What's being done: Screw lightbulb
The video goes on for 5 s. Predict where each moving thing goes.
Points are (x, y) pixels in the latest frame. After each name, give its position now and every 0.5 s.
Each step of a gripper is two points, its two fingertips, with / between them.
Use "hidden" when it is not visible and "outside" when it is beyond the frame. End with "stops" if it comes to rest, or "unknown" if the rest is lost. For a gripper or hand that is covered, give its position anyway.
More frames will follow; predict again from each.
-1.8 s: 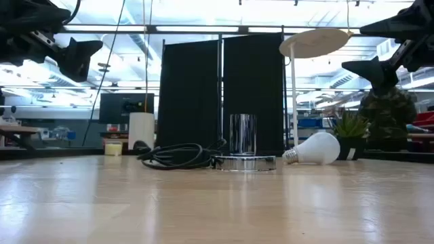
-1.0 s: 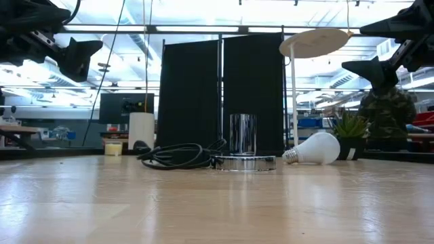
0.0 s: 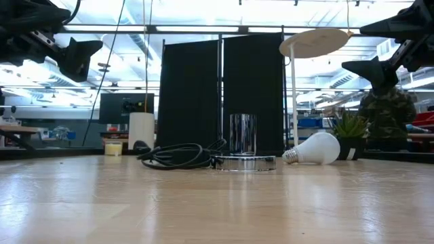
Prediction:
white light bulb: (315, 149) (315, 149) (315, 149) (315, 149) (315, 149) (315, 149) (315, 149) (315, 149) (302, 149) (293, 148) (294, 148)
robot's left gripper: (102, 46)/(70, 18) (102, 44)/(70, 15) (105, 27)/outside (112, 39)/(97, 10) (142, 38)/(137, 13) (216, 40)/(226, 21) (268, 76)/(283, 62) (270, 93)/(283, 85) (266, 95)/(276, 93) (283, 113)/(289, 122) (286, 117)/(289, 133)
robot's right gripper: (359, 33)/(342, 65) (359, 33)/(342, 65) (359, 33)/(342, 65) (359, 15)/(342, 53) (355, 21)/(340, 57) (356, 65)/(342, 91) (341, 116)/(340, 123) (330, 127)/(326, 133) (350, 139)/(330, 147) (330, 152)/(318, 154) (338, 149)/(314, 153)

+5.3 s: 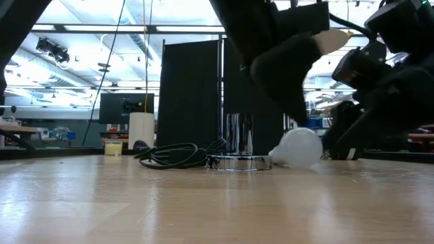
white light bulb: (298, 148) (294, 148) (298, 148) (305, 148) (298, 148) (289, 148) (293, 148) (299, 149) (272, 149) (256, 149) (227, 131)
robot's left gripper: (293, 112)/(310, 122) (287, 122)/(316, 134) (230, 161)/(257, 180) (226, 162)/(246, 185) (228, 148)/(245, 172) (233, 139)/(247, 162) (269, 109)/(311, 114) (240, 130)/(285, 134) (252, 140)/(303, 140) (226, 140)/(270, 147) (197, 119)/(240, 120)
robot's right gripper: (336, 146)/(318, 147) (355, 149)/(322, 150) (318, 141)/(297, 139) (340, 136)/(306, 140) (367, 138)/(320, 146) (353, 136)/(314, 144) (347, 149)/(313, 149) (358, 151)/(311, 149) (303, 172)/(271, 162) (339, 169)/(290, 164) (316, 109)/(262, 122)

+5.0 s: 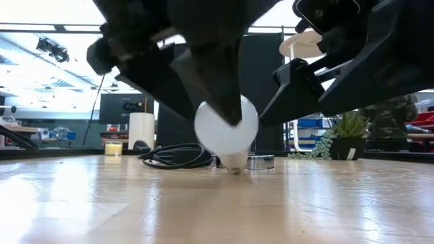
white light bulb: (227, 131) (224, 139) (222, 146) (200, 149) (198, 127) (213, 91) (228, 55) (236, 45) (239, 52) (240, 59) (236, 70)
robot's left gripper: (197, 119)/(240, 120) (200, 120)/(245, 119) (209, 130)/(254, 133) (188, 151)/(239, 163) (176, 159)/(211, 178) (184, 136)/(210, 158) (214, 73)/(240, 83) (232, 44)/(254, 48) (239, 58)/(258, 62) (229, 74)/(238, 64) (226, 82)/(235, 63)
robot's right gripper: (316, 109)/(262, 122) (293, 141)/(252, 138) (287, 156)/(247, 149) (287, 163)/(253, 155) (298, 148)/(262, 145) (317, 126)/(282, 128) (330, 64)/(285, 81) (319, 39)/(279, 62) (323, 56)/(289, 74) (347, 77)/(314, 92) (332, 88)/(307, 106)

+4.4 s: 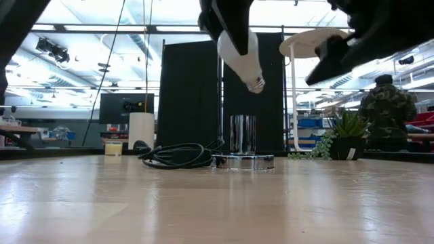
white light bulb: (241, 57) (237, 68) (232, 79) (231, 86) (237, 93) (251, 88) (253, 88) (255, 89) (255, 91) (249, 94) (255, 96)
chrome lamp base with black cord: (243, 146) (243, 146) (243, 146) (243, 146) (249, 146) (265, 146) (261, 146) (258, 146) (260, 146) (260, 146) (267, 146)
robot's left gripper: (233, 67)/(244, 59) (227, 82)/(235, 64) (225, 89)/(234, 72) (225, 99)/(233, 84) (233, 107)/(239, 93) (247, 100)/(251, 88) (246, 100)/(250, 89) (253, 98)/(258, 87) (253, 99)/(258, 89) (260, 96)/(266, 87) (283, 60)/(294, 54)
robot's right gripper: (345, 71)/(310, 86) (341, 88)/(313, 106) (317, 98)/(294, 115) (315, 94)/(293, 112) (312, 97)/(292, 113) (309, 98)/(290, 113) (289, 92)/(279, 105) (274, 104)/(265, 114) (277, 105)/(267, 114) (277, 106)/(268, 115) (287, 104)/(277, 111)

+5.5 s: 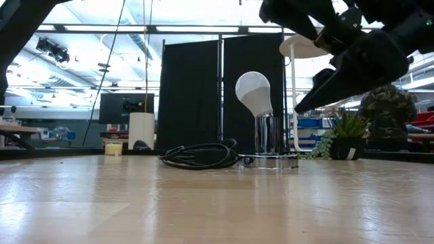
robot's left gripper: (317, 39)/(337, 28) (319, 58)/(330, 57) (301, 46)/(299, 38) (281, 54)/(284, 43) (218, 95)/(223, 90) (230, 123)/(238, 122) (233, 130)/(245, 125) (237, 121)/(249, 117) (237, 105)/(248, 100) (238, 105)/(246, 103) (242, 103)/(248, 101)
robot's right gripper: (307, 104)/(296, 110) (321, 100)/(307, 106) (316, 97)/(309, 108) (319, 100)/(314, 110) (300, 75)/(298, 84) (266, 39)/(268, 52) (247, 50)/(249, 62) (245, 60)/(245, 69) (243, 62)/(244, 72) (243, 63)/(243, 73) (237, 60)/(239, 72)

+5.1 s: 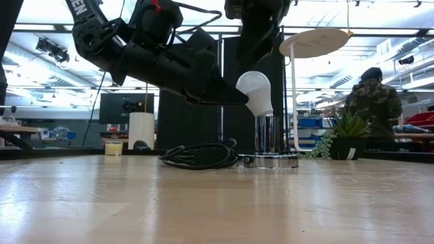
white light bulb: (256, 96) (264, 94) (268, 94) (276, 94) (279, 94) (279, 94) (279, 94) (279, 94) (270, 94) (255, 94) (241, 94)
chrome lamp base with black cord: (267, 146) (267, 146) (267, 146) (267, 146) (267, 146) (267, 146) (267, 146) (267, 146) (263, 146) (257, 145) (251, 145)
robot's left gripper: (242, 102)/(248, 99) (248, 93)/(254, 90) (248, 94)/(254, 91) (247, 97)/(253, 95) (246, 102)/(252, 99) (245, 106)/(251, 104) (244, 107)/(251, 105) (244, 107)/(251, 104) (244, 107)/(251, 104) (242, 111)/(249, 109) (247, 104)/(255, 103)
robot's right gripper: (237, 60)/(240, 73) (247, 66)/(249, 77) (260, 79)/(250, 86) (267, 91)/(252, 97) (272, 54)/(259, 65) (278, 71)/(264, 74) (283, 78)/(271, 80) (278, 99)/(266, 97) (274, 112)/(265, 109) (263, 109)/(255, 108) (268, 98)/(260, 99)

